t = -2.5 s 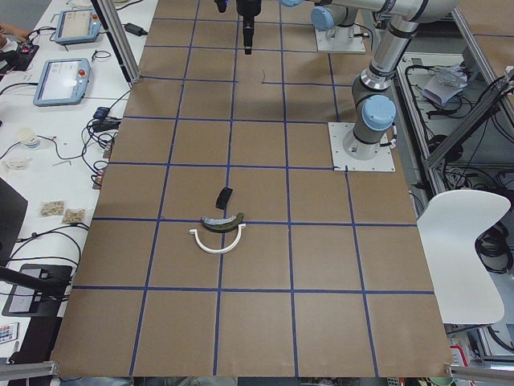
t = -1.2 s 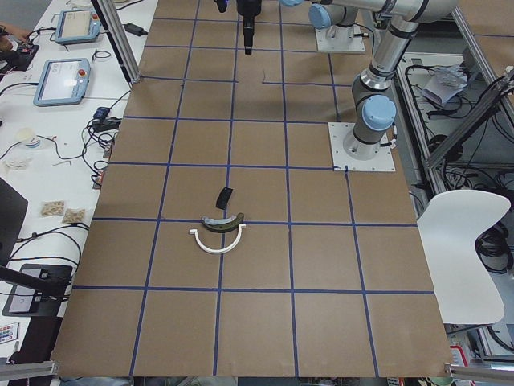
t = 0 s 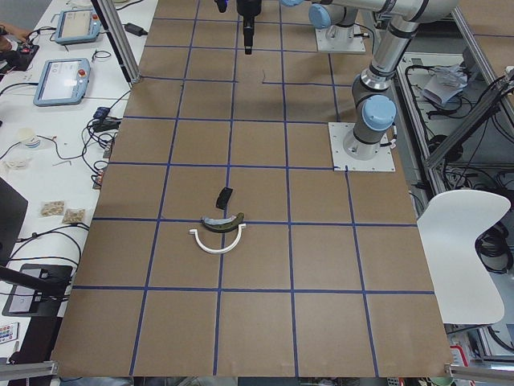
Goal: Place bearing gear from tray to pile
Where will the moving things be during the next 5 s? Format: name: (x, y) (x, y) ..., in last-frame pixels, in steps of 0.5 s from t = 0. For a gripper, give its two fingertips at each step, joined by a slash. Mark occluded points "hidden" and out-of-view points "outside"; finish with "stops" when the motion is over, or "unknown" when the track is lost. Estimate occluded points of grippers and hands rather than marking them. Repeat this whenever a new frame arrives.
small black bearing gear: hidden hidden hidden hidden (237, 40) (239, 54) (242, 78) stops
robot's left gripper: (249, 55)/(249, 39) (248, 55)/(249, 39) (248, 55)/(249, 39) (247, 55)/(248, 39) (247, 55)/(248, 39) (247, 55)/(248, 39) (247, 55)/(248, 39) (247, 54)/(248, 38) (249, 52)/(249, 36) (248, 64)/(247, 49) (236, 63)/(234, 46)
robot's right gripper: outside outside outside outside (236, 23)/(237, 21) (241, 66)/(242, 63) (243, 79)/(244, 76) (235, 68)/(236, 57) (231, 22)/(232, 11) outside outside

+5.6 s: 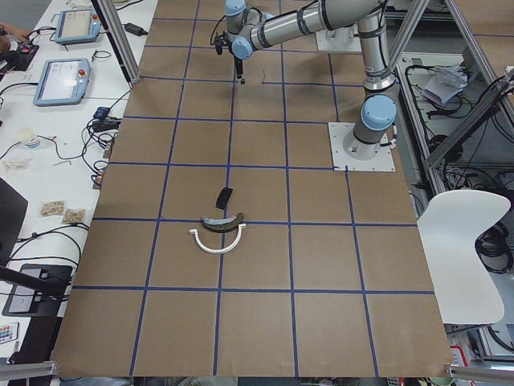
small black bearing gear: (243, 80) hidden hidden hidden (236, 80) (237, 119) (238, 165) (239, 175) (239, 183) (240, 190) (240, 190)
robot's left gripper: (240, 79)/(237, 66) (244, 86)/(242, 75) (244, 87)/(242, 76) (243, 86)/(242, 82) (238, 81)/(238, 78) (228, 108)/(228, 104) (238, 167)/(238, 162) (244, 182)/(244, 177) (237, 183)/(238, 168) (233, 163)/(234, 143) (231, 134)/(231, 115)
robot's right gripper: outside outside outside outside outside outside outside outside outside (243, 31)/(241, 28) (238, 68)/(236, 65)

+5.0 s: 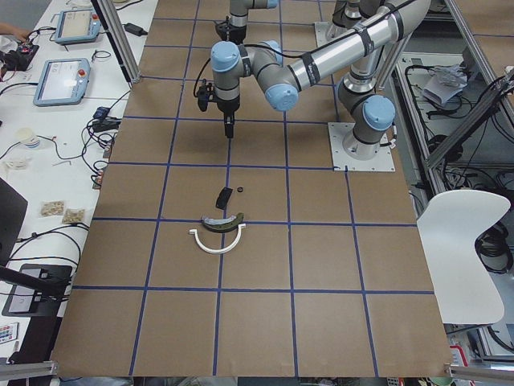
small black bearing gear: hidden hidden hidden hidden (239, 81) (239, 81) (239, 81) (239, 81) (236, 89) (230, 102) (230, 122)
robot's left gripper: (231, 136)/(231, 117) (233, 113)/(233, 95) (239, 102)/(238, 86) (241, 89)/(240, 74) (244, 84)/(242, 71) (240, 87)/(239, 74) (239, 88)/(238, 78) (240, 89)/(238, 80) (240, 88)/(239, 84) (232, 98)/(232, 95) (235, 143)/(235, 138)
robot's right gripper: (238, 66)/(236, 63) (240, 80)/(238, 77) (241, 76)/(235, 67) (244, 33)/(239, 22) (254, 3)/outside outside outside outside outside outside outside

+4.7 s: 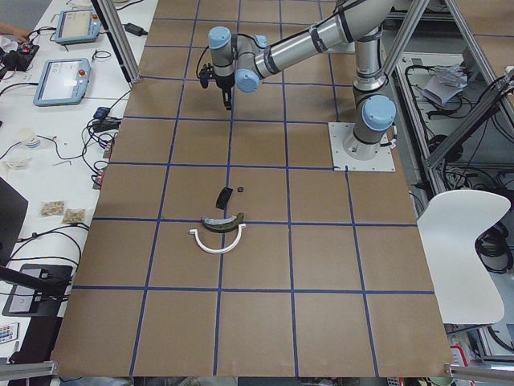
small black bearing gear: (228, 107) (231, 130) (233, 153) (236, 176) stops
robot's left gripper: (230, 111)/(229, 107) (240, 159)/(240, 154) (240, 174)/(240, 168) (238, 178)/(239, 173) (238, 179)/(238, 173) (239, 179)/(239, 174) (239, 180)/(239, 175) (233, 185)/(234, 172) (228, 157)/(229, 139) (232, 82)/(230, 66) (246, 55)/(245, 39)

